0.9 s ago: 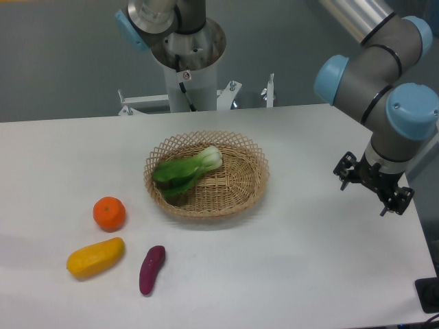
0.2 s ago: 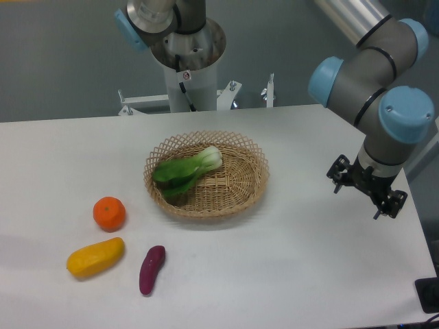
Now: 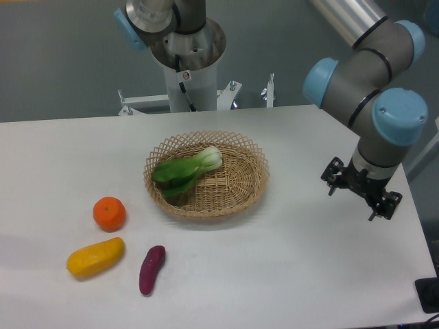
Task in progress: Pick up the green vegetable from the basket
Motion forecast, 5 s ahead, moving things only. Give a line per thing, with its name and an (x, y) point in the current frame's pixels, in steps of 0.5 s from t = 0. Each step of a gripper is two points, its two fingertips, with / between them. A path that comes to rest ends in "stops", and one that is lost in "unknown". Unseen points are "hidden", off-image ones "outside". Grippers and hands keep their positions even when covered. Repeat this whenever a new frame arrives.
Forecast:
green bok choy: (185, 171) (185, 171) (185, 171) (185, 171) (185, 171) (186, 172) (194, 173) (221, 176) (270, 188) (319, 200) (345, 206)
gripper: (371, 217)/(334, 194) (327, 203)/(292, 182) (265, 191)/(236, 168) (220, 190)/(198, 164) (213, 185)/(192, 159) (204, 179)/(185, 155) (198, 171)/(198, 171) (220, 173)/(219, 171) (277, 184)/(275, 182) (329, 198)/(326, 196) (353, 199)/(350, 198)

